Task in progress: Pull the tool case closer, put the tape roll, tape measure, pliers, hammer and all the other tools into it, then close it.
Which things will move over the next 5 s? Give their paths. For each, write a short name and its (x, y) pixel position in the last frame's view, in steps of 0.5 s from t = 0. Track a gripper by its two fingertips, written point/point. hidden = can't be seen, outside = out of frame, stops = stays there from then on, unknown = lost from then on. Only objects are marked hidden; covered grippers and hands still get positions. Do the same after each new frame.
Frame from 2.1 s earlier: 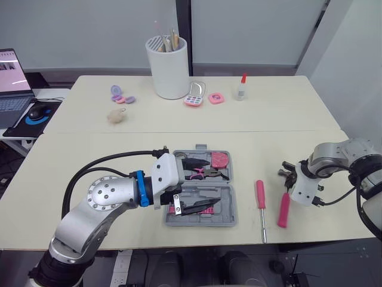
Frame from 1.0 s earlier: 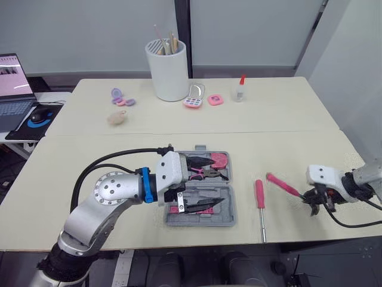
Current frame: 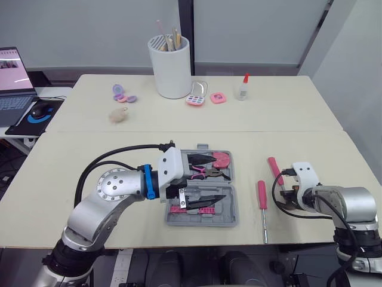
pink-handled hammer: (283, 184) (283, 184) (283, 184) (284, 184) (288, 182) (288, 182) (286, 182) (272, 176) (237, 181) (215, 190) (207, 194)
left gripper: (217, 159)/(227, 195) (217, 161)/(226, 198) (219, 161)/(227, 198) (219, 162)/(227, 199) (218, 162)/(226, 199) (218, 162)/(225, 199) (218, 162)/(225, 199) (200, 161)/(206, 198) (171, 170)/(172, 208) (155, 180)/(154, 219) (148, 185)/(145, 224)
right gripper: (280, 194)/(284, 191) (275, 203)/(288, 200) (274, 200)/(287, 198) (273, 197)/(287, 195) (276, 192)/(290, 190) (280, 189)/(293, 187) (286, 191)/(293, 188) (277, 184)/(281, 180) (246, 185)/(248, 181) (224, 192)/(226, 188) (216, 196)/(217, 192)

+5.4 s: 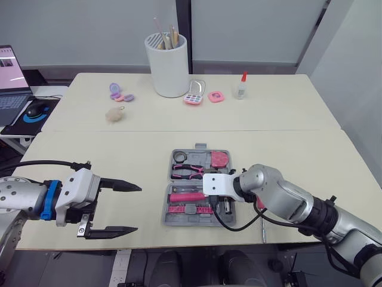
left gripper: (142, 190)/(138, 228) (143, 189)/(140, 228) (144, 189)/(141, 227) (146, 189)/(143, 226) (147, 188)/(144, 226) (148, 186)/(148, 223) (125, 170)/(131, 202) (96, 168)/(106, 196) (116, 167)/(121, 199) (148, 166)/(148, 202) (180, 165)/(174, 206)
right gripper: (209, 199)/(209, 195) (206, 199)/(205, 194) (204, 199)/(200, 192) (198, 198)/(196, 193) (195, 198)/(196, 196) (197, 196)/(195, 190) (256, 183)/(260, 161) (297, 184)/(304, 160) (294, 193)/(303, 170) (282, 201)/(294, 181) (271, 210)/(285, 192)

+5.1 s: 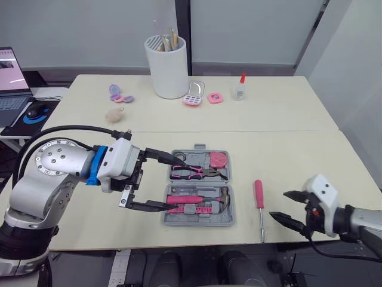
pink-handled screwdriver: (261, 210) (261, 210) (262, 210) (263, 208) (265, 202) (267, 196) (269, 190) (269, 190) (269, 190) (262, 190) (222, 202)
left gripper: (187, 164)/(179, 207) (189, 166)/(182, 207) (189, 166)/(184, 207) (188, 165)/(183, 206) (188, 163)/(184, 205) (188, 162)/(184, 204) (187, 161)/(185, 203) (190, 161)/(188, 203) (190, 161)/(187, 202) (181, 172)/(174, 214) (149, 191)/(138, 232)
right gripper: (269, 212)/(283, 194) (257, 205)/(272, 196) (253, 201)/(265, 199) (256, 202)/(264, 200) (258, 199)/(265, 196) (257, 195)/(268, 190) (257, 190)/(270, 184) (259, 189)/(270, 184) (262, 187)/(269, 184) (256, 192)/(261, 186) (218, 205)/(220, 199)

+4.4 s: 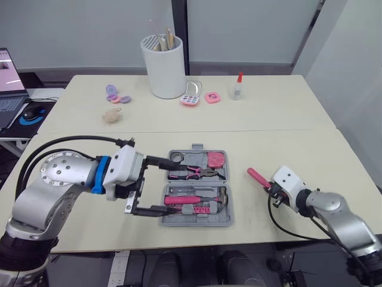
pink-handled screwdriver: (270, 188) (227, 200) (204, 212) (201, 215) (198, 217) (197, 218) stops
left gripper: (188, 167)/(182, 210) (152, 188)/(142, 229) (137, 203)/(124, 246) (136, 205)/(122, 249) (135, 208)/(120, 253) (134, 209)/(119, 254) (135, 207)/(119, 251) (136, 205)/(120, 248) (139, 199)/(126, 241) (143, 187)/(139, 214) (148, 181)/(150, 187)
right gripper: (264, 189)/(270, 184) (223, 203)/(225, 197) (198, 215)/(199, 209) (195, 218)/(195, 212) (191, 220)/(191, 214) (189, 221)/(190, 215) (191, 220)/(191, 214) (192, 219)/(193, 214) (191, 216)/(192, 212) (210, 199)/(212, 196) (240, 181)/(241, 178)

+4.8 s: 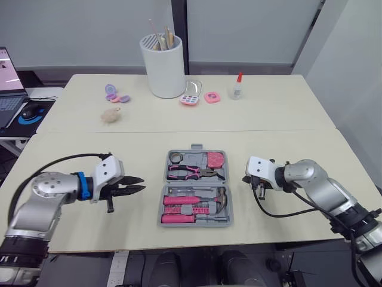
pink-handled hammer: (196, 200) (197, 201) (198, 203) (198, 206) (197, 211) (196, 216) stops
pink-handled screwdriver: (196, 219) (197, 220) (197, 222) (197, 225) (196, 232) (195, 237) stops
grey tool case: (196, 188) (197, 189) (197, 191) (198, 194) (197, 199) (197, 203) stops
black tape roll: (175, 158) (176, 159) (176, 160) (175, 163) (175, 167) (174, 170) (175, 170) (175, 171) (175, 171) (173, 172) (171, 169)
pink tape measure: (216, 160) (216, 161) (216, 161) (216, 164) (216, 168) (216, 171) (216, 171) (217, 171) (217, 171) (215, 171) (214, 169)
pink and black pliers: (193, 173) (194, 174) (194, 175) (194, 178) (193, 182) (193, 186) stops
clear tester screwdriver: (191, 190) (192, 191) (192, 193) (192, 196) (191, 201) (191, 205) stops
left gripper: (144, 181)/(146, 187) (154, 183)/(155, 187) (163, 185)/(164, 187) (169, 188)/(171, 190) (168, 193)/(169, 194) (169, 199)/(170, 200) (178, 209)/(179, 210) (186, 219)/(188, 221) (192, 226)/(194, 228) stops
right gripper: (242, 180)/(244, 178) (237, 182)/(238, 180) (231, 184)/(232, 182) (227, 188)/(227, 185) (226, 193)/(227, 191) (226, 195)/(227, 193) (227, 184)/(228, 182) (228, 172)/(229, 171) (225, 167)/(226, 165) (214, 166)/(215, 165) (207, 161)/(208, 160)

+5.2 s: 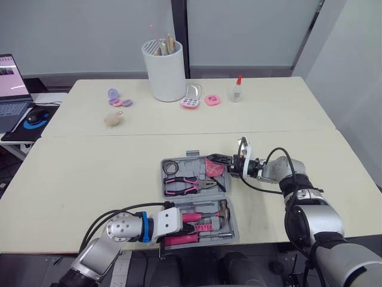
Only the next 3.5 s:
grey tool case: (198, 202) (196, 205) (196, 209) (198, 214) (200, 219) stops
black tape roll: (170, 167) (168, 175) (166, 179) hidden hidden hidden hidden hidden
pink tape measure: (214, 167) (217, 174) (218, 178) hidden hidden hidden hidden hidden
left gripper: (195, 227)/(196, 229) (187, 223)/(188, 225) (179, 220)/(180, 222) (171, 220)/(172, 222) (163, 220)/(164, 222) (148, 208)/(152, 213) (128, 188)/(136, 199) (107, 167)/(121, 184)
right gripper: (207, 158)/(207, 157) (210, 160)/(209, 156) (216, 169)/(214, 163) (226, 188)/(225, 184) (236, 207)/(236, 204) (246, 206)/(248, 201) (258, 193)/(260, 184) (270, 181)/(273, 167)

